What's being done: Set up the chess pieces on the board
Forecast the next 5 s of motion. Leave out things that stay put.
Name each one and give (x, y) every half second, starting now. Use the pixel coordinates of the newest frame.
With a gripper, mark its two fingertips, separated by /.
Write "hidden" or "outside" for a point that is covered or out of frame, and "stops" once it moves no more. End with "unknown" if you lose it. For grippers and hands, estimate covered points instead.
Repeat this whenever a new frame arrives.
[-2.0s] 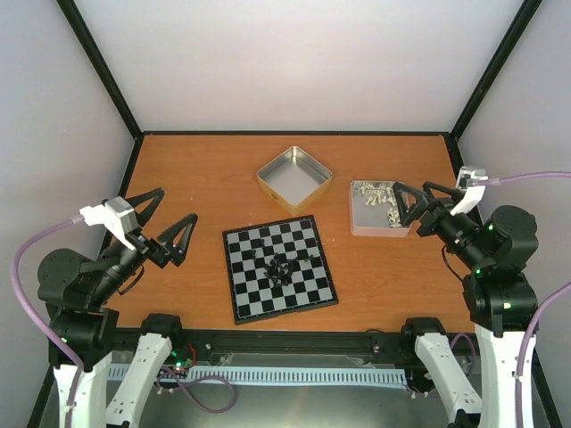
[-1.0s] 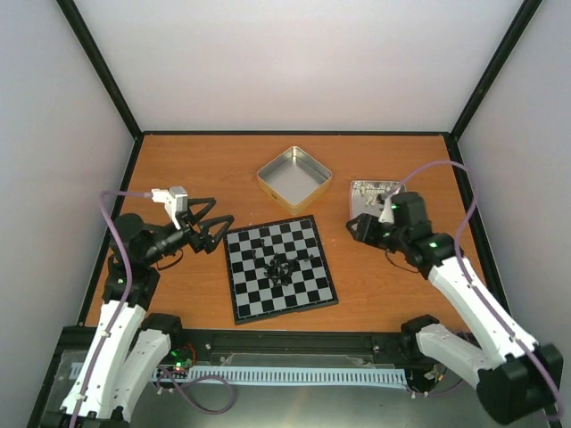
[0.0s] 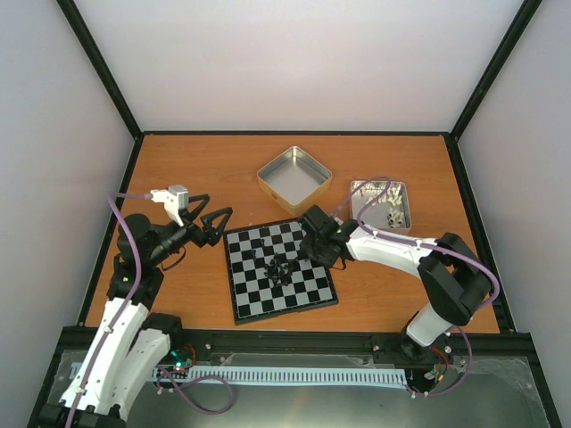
black chess piece: (309, 259) (309, 259) hidden hidden hidden hidden hidden (302, 241) (295, 238) stops
robot's left gripper: (210, 197)/(232, 210) (206, 197)/(229, 209) (204, 196)/(228, 209) (203, 197)/(227, 209) (202, 197)/(227, 209) (204, 197)/(228, 210) (218, 203)/(237, 212) (267, 234)/(279, 236) (283, 235)/(289, 235) (283, 240)/(288, 240) (284, 241)/(289, 241)
robot's right gripper: (306, 247)/(316, 254) (307, 253)/(316, 259) (310, 256)/(318, 263) (308, 257)/(314, 263) (308, 256)/(314, 261) (309, 256)/(313, 260) (312, 249)/(315, 253) (300, 235)/(302, 240) (290, 236)/(293, 241) stops

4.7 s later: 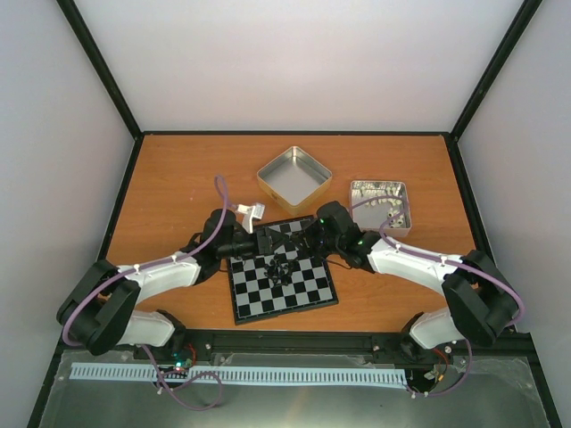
black chess piece: (293, 238) (293, 238) (289, 237) (283, 236) hidden hidden hidden hidden hidden hidden (233, 236)
robot's left gripper: (284, 239)/(289, 239) (285, 241)/(289, 240) (287, 242)/(289, 242) (280, 238)/(282, 238) (236, 242)/(238, 242) (233, 232)/(235, 232) (232, 236)/(234, 236) (232, 236)/(234, 236) (231, 235)/(234, 236) (228, 235)/(235, 235) (221, 211)/(238, 211)
robot's right gripper: (292, 236)/(294, 241) (291, 236)/(292, 241) (289, 238)/(291, 242) (292, 231)/(305, 249) (302, 230)/(325, 239) (300, 235)/(323, 240) (299, 237)/(323, 242) (299, 237)/(323, 242) (299, 237)/(323, 242) (298, 238)/(322, 243) (285, 237)/(306, 237)

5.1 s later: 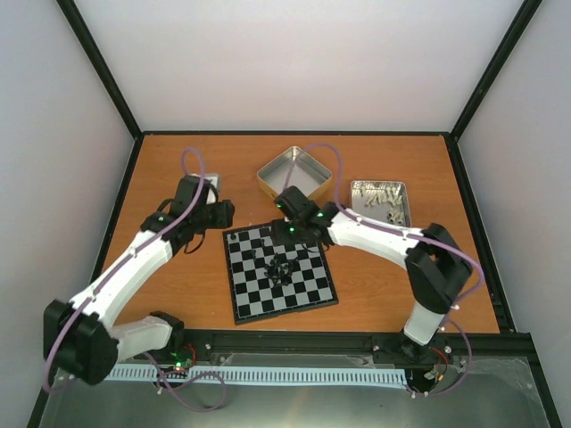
black chess piece: (262, 243) (262, 243) hidden hidden hidden (291, 214) (288, 211) (283, 211) (280, 214) stops
robot's left gripper: (214, 209)/(232, 208) (187, 209)/(207, 203) (185, 213)/(206, 206) (189, 213)/(210, 206) (222, 205)/(243, 207) (251, 207)/(266, 212) (263, 211)/(274, 214) (272, 211)/(281, 212) (274, 213)/(281, 213) (276, 218)/(282, 219) (279, 221)/(283, 222)
robot's right gripper: (271, 237)/(289, 235) (253, 239)/(265, 236) (256, 243)/(264, 241) (259, 242)/(264, 241) (273, 217)/(277, 218) (291, 209)/(293, 212) (292, 198)/(293, 203) (284, 202)/(283, 208) (281, 209)/(281, 214) (280, 213)/(279, 218) (279, 214)/(279, 220)

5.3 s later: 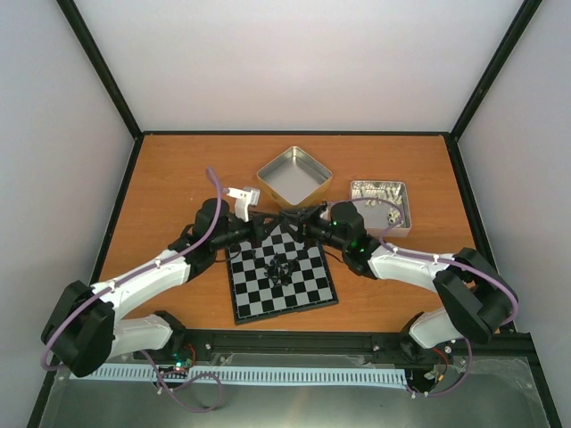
black chess piece: (280, 217) hidden hidden hidden hidden hidden (305, 224) hidden hidden hidden hidden
robot's left gripper: (280, 218)/(281, 219) (281, 218)/(283, 218) (300, 220)/(303, 221) (305, 224)/(308, 225) (303, 226)/(306, 227) (302, 223)/(310, 227) (293, 213)/(305, 218) (248, 212)/(264, 215) (212, 193)/(234, 193) stops
robot's right gripper: (279, 212)/(279, 220) (309, 205)/(316, 224) (355, 226)/(368, 244) (360, 231)/(374, 249) (360, 232)/(374, 249) (359, 233)/(373, 250) (343, 236)/(361, 248) (296, 246)/(311, 247) (286, 264)/(295, 262) (286, 264)/(293, 262) (290, 265)/(292, 264)

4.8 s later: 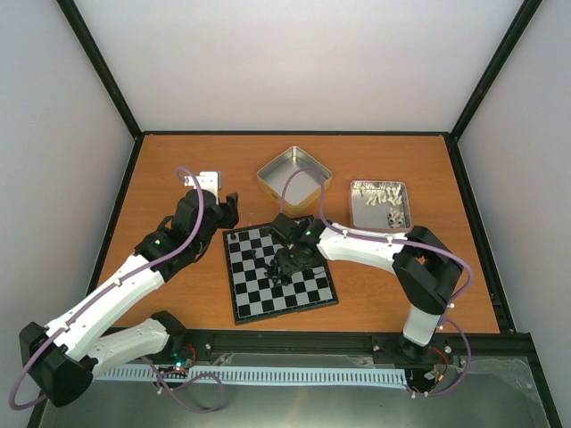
robot's left gripper: (213, 195)/(235, 195) (212, 194)/(234, 194) (195, 196)/(219, 193) (189, 197)/(215, 194) (190, 199)/(217, 196) stops
robot's right gripper: (289, 265)/(294, 264) (289, 261)/(290, 261) (290, 229)/(292, 229) (294, 224)/(295, 224) (293, 223)/(294, 223) (292, 225)/(295, 225) (287, 224)/(299, 223) (283, 258)/(293, 255) (284, 269)/(291, 267) stops

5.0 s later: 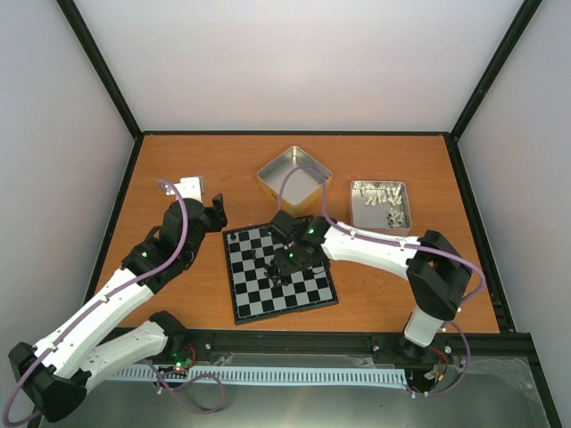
robot's right gripper: (287, 265)/(289, 265) (310, 234)/(312, 234) (304, 231)/(306, 230) (307, 231)/(309, 231) (305, 232)/(312, 232) (300, 236)/(311, 234) (280, 268)/(290, 265) (277, 273)/(284, 270) (280, 269)/(283, 268) (287, 247)/(289, 247) (296, 233)/(298, 233)

